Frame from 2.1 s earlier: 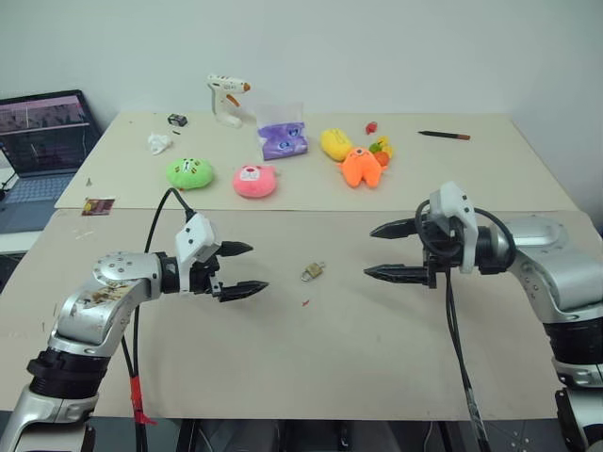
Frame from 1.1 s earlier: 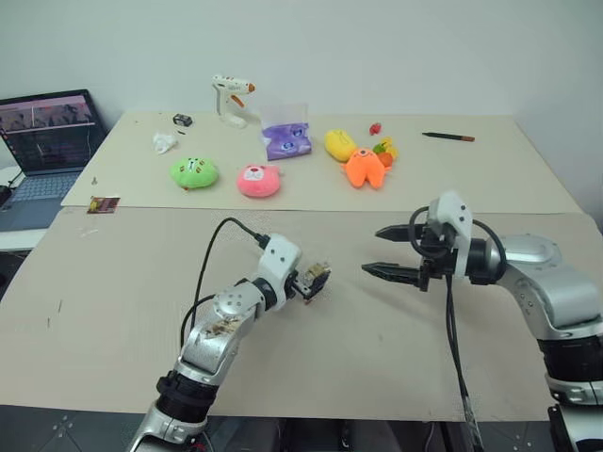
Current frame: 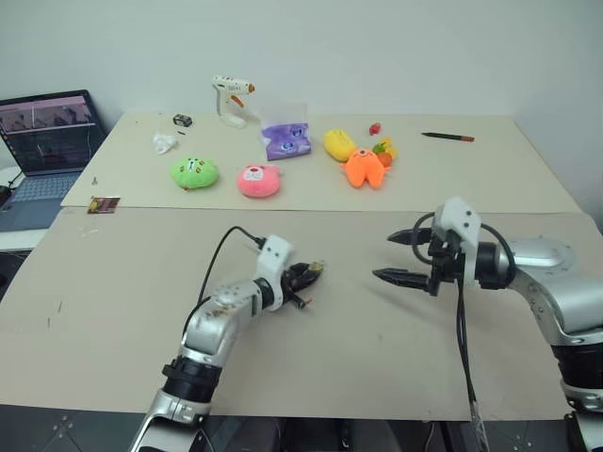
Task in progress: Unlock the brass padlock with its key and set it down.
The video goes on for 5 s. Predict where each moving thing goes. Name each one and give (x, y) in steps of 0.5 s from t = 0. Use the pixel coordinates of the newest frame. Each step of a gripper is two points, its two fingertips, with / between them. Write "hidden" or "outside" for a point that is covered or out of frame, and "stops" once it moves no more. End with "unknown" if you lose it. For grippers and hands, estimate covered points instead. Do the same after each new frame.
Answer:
brass padlock with key: (313, 270) (296, 281) (277, 294) (271, 297) (273, 297) (275, 297) stops
left gripper: (315, 265)/(321, 270) (300, 278)/(304, 283) (281, 291)/(285, 298) (275, 294)/(279, 303) (277, 295)/(281, 303) (279, 295)/(283, 302) (280, 296)/(283, 302) stops
right gripper: (386, 239)/(372, 272) (374, 238)/(367, 275) (364, 232)/(362, 272) (355, 233)/(355, 275) (342, 240)/(338, 286) (325, 260)/(324, 311) (320, 266)/(318, 316) (314, 272)/(312, 321) (309, 279)/(306, 318) (304, 290)/(301, 301) (296, 289)/(294, 298)

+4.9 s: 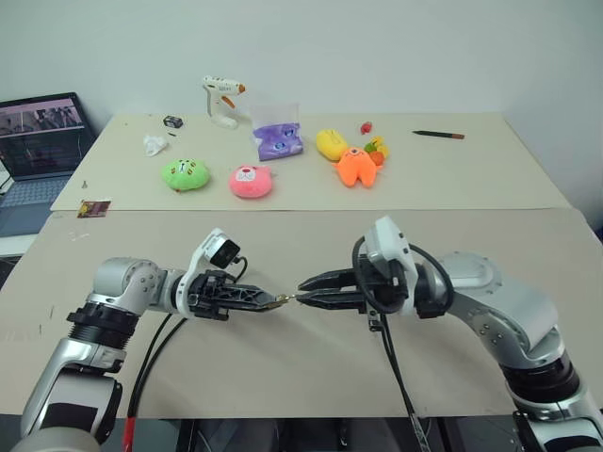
brass padlock with key: (276, 301) (275, 301) (277, 299) (280, 298) (279, 295) (277, 295) (274, 296) (271, 297) (272, 298) (280, 290) (285, 283)
left gripper: (281, 299)/(283, 304) (280, 299)/(282, 304) (282, 297)/(284, 302) (284, 296)/(285, 301) (282, 293)/(284, 299) (281, 292)/(283, 299) (281, 291)/(281, 299) (280, 287)/(278, 296) (281, 279)/(282, 283) (274, 264)/(277, 272) (283, 281)/(284, 289)
right gripper: (298, 287)/(295, 298) (291, 296)/(290, 299) (292, 293)/(291, 296) (303, 282)/(301, 301) (289, 281)/(286, 301) (282, 285)/(278, 303) (277, 288)/(274, 299) (276, 289)/(272, 299) (277, 290)/(272, 300) (284, 283)/(281, 293) (288, 276)/(286, 285)

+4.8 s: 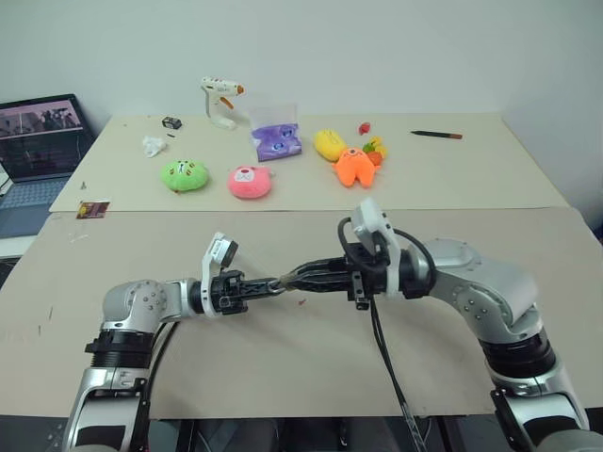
brass padlock with key: (284, 282) (288, 283) (290, 286) (291, 288) (293, 295) (294, 292) (294, 283) (295, 282) (317, 260) (327, 251) (321, 260)
left gripper: (282, 281)/(284, 290) (285, 281)/(285, 287) (282, 287)/(281, 291) (279, 287)/(279, 291) (277, 274)/(278, 277) (283, 282)/(283, 285) (290, 298)/(289, 301) (290, 295)/(289, 298) (286, 295)/(285, 298) (278, 277)/(281, 282) (272, 258)/(281, 269)
right gripper: (286, 276)/(285, 285) (289, 277)/(287, 285) (290, 279)/(289, 287) (291, 281)/(290, 289) (293, 288)/(291, 295) (294, 285)/(293, 293) (293, 276)/(292, 283) (294, 275)/(293, 283) (317, 255)/(316, 262) (327, 246)/(326, 253) (322, 253)/(321, 261)

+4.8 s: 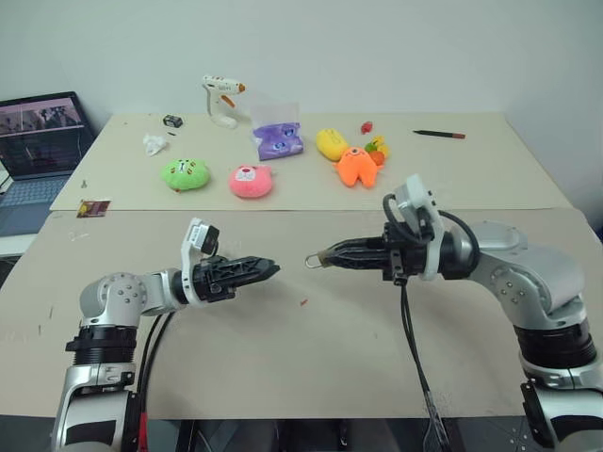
brass padlock with key: (321, 259) (322, 262) (322, 265) (319, 268) (318, 264) (318, 255) (320, 260) (321, 257) (323, 252) (315, 262) (301, 255)
left gripper: (275, 261)/(281, 267) (269, 253)/(281, 272) (262, 246)/(281, 277) (298, 260)/(302, 269) (310, 261)/(311, 264) (313, 258)/(314, 262) (312, 254)/(312, 257) (308, 256)/(308, 259) (280, 261)/(286, 271) (234, 260)/(251, 282) (228, 250)/(247, 272)
right gripper: (322, 252)/(321, 260) (322, 255)/(321, 263) (322, 258)/(320, 266) (320, 262)/(319, 269) (319, 257)/(318, 265) (318, 248)/(318, 257) (321, 251)/(321, 260) (321, 248)/(321, 258) (322, 245)/(322, 254) (314, 256)/(314, 264) (299, 251)/(299, 263)

